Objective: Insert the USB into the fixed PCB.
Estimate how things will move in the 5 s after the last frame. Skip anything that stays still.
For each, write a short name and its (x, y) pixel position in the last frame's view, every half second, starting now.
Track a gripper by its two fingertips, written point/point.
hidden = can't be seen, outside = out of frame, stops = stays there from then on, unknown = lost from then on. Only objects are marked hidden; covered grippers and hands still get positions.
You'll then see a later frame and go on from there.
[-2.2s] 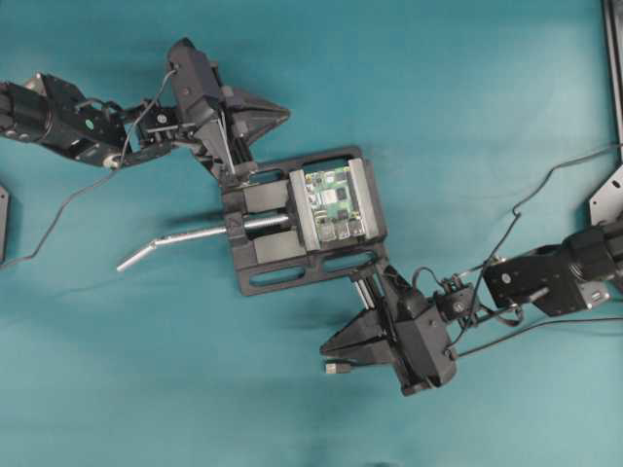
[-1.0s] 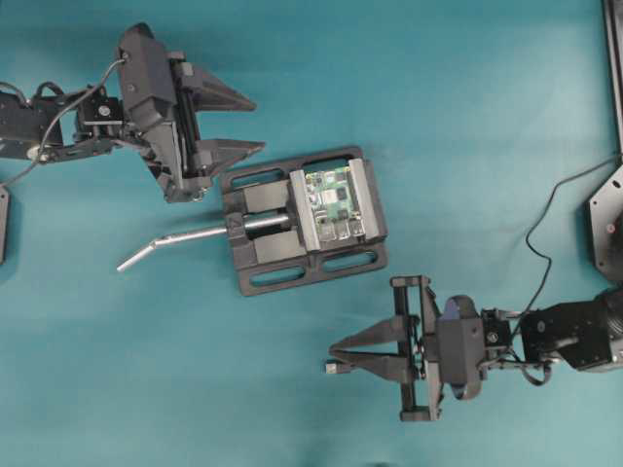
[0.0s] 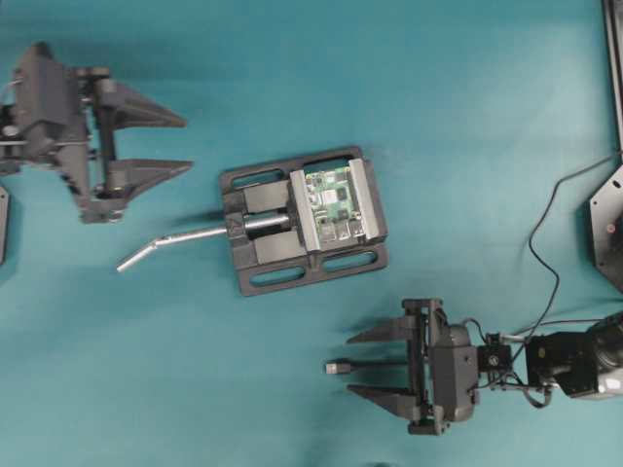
black USB cable plug: (340, 367) (340, 367) (340, 367) (342, 377) (340, 374) (332, 352) (322, 313) (341, 299) (359, 286) (369, 278) (370, 278)
robot's left gripper: (178, 117)/(186, 175) (89, 117)/(93, 178) (57, 127)/(59, 188) (62, 139)/(63, 198) stops
robot's right gripper: (349, 394)/(349, 339) (351, 390)/(351, 343) (346, 394)/(346, 348) (351, 381)/(351, 359) (351, 378)/(351, 362) (335, 358)/(336, 341) (332, 308)/(341, 294) (347, 279)/(360, 270) (367, 282)/(382, 277) (369, 287)/(384, 283) (366, 287)/(381, 285)

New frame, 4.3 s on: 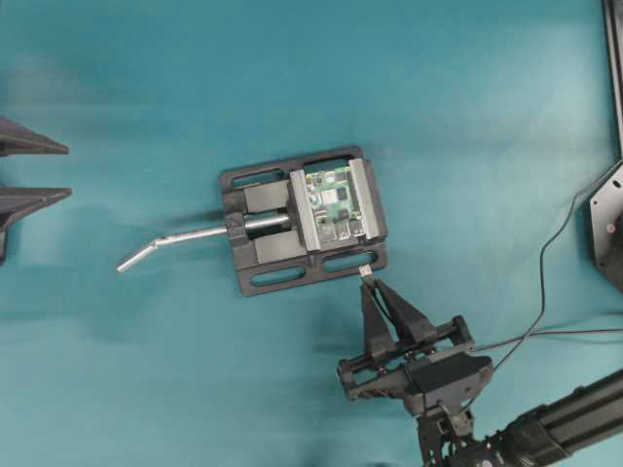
black USB cable plug: (369, 278) (369, 278) (370, 277) (367, 268) (363, 257) (363, 250) (364, 247) stops
robot's right gripper: (366, 287)/(380, 282) (368, 289)/(383, 286) (366, 286)/(380, 283) (362, 275)/(377, 272) (359, 265)/(374, 263) (360, 257)/(375, 255) (361, 254)/(376, 252) (361, 254)/(376, 252) (360, 254)/(374, 252) (357, 251)/(371, 249) (356, 250)/(370, 248)

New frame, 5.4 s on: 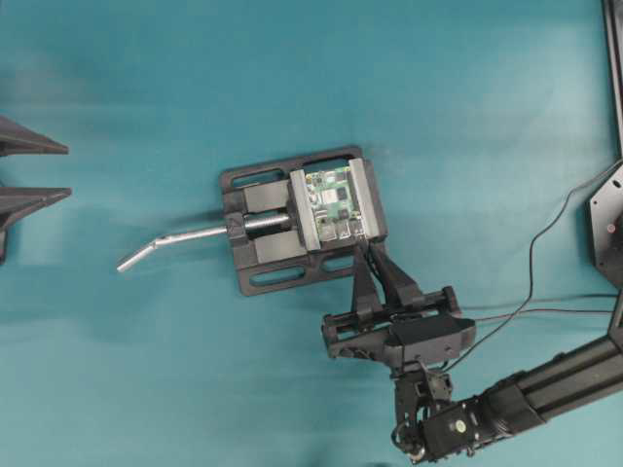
robot's right gripper: (359, 245)/(375, 243) (359, 245)/(374, 242) (351, 243)/(366, 240) (351, 242)/(367, 240) (351, 242)/(366, 240) (351, 242)/(366, 239) (343, 236)/(370, 231) (344, 242)/(372, 237) (343, 256)/(384, 247) (346, 250)/(402, 234) (358, 260)/(409, 225)

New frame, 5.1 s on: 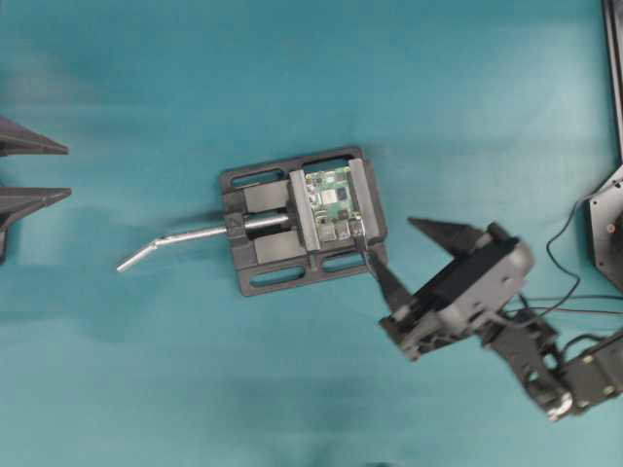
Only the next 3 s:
robot's right gripper: (368, 251)/(418, 213) (398, 233)/(432, 186) (447, 219)/(457, 165) (503, 218)/(504, 163) (534, 233)/(528, 174) (541, 230)/(536, 171) (540, 224)/(537, 166)

